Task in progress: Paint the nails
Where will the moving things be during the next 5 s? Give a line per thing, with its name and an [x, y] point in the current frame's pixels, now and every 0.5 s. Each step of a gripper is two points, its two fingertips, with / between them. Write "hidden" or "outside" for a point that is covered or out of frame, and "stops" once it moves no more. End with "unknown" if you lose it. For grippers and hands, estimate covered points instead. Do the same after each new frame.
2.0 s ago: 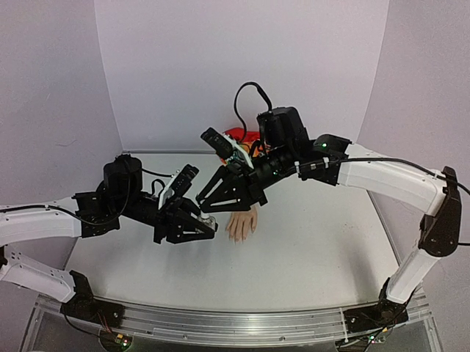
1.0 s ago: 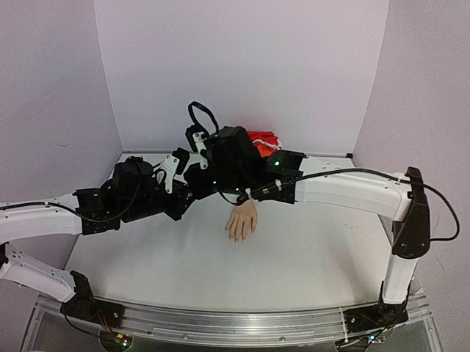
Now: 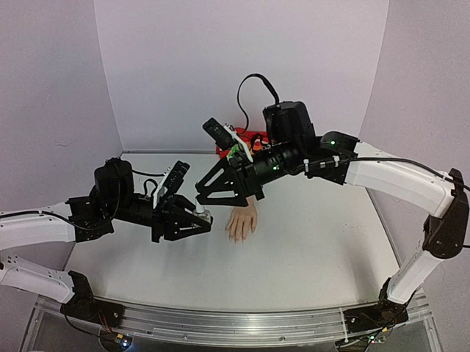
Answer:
clear nail polish bottle with white cap: [201, 213] [205, 216] [198, 198] [191, 190] [201, 210] [205, 215] [204, 197] [204, 205] [205, 212] [205, 219] [202, 201]
left gripper: [212, 218]/[210, 228] [216, 221]/[213, 232] [205, 201]/[208, 209] [195, 190]/[200, 198] [212, 215]/[211, 225] [217, 220]/[214, 230] [211, 200]/[215, 208] [212, 208]/[214, 217] [214, 216]/[213, 225] [216, 224]/[212, 234] [211, 205]/[213, 213]
right gripper: [196, 186]/[197, 199] [191, 199]/[194, 207] [190, 183]/[192, 189] [194, 174]/[196, 181] [212, 181]/[209, 194] [195, 197]/[197, 205] [196, 180]/[196, 186] [196, 187]/[197, 194] [196, 195]/[198, 202] [196, 202]/[198, 210] [194, 186]/[194, 192]

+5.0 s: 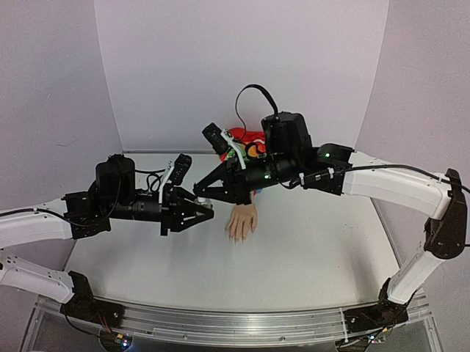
clear nail polish bottle with white cap: [203, 202] [185, 184] [197, 215] [202, 219] [202, 202] hidden hidden hidden hidden [295, 235] [295, 235]
left gripper: [212, 206]/[214, 215] [188, 186]/[196, 193] [208, 218]/[206, 229] [213, 223]/[210, 233] [210, 206]/[213, 214] [197, 193]/[207, 204] [185, 189]/[200, 206] [177, 187]/[196, 207] [177, 188]/[196, 207] [159, 180]/[183, 190] [124, 179]/[136, 195]
right gripper: [195, 186]/[195, 192] [181, 186]/[184, 192] [206, 178]/[203, 191] [198, 197]/[198, 207] [195, 188]/[195, 194] [217, 186]/[217, 192] [251, 195]/[251, 203] [284, 216]/[286, 225] [291, 231]/[295, 238] [300, 201]/[298, 220] [355, 193]/[348, 211]

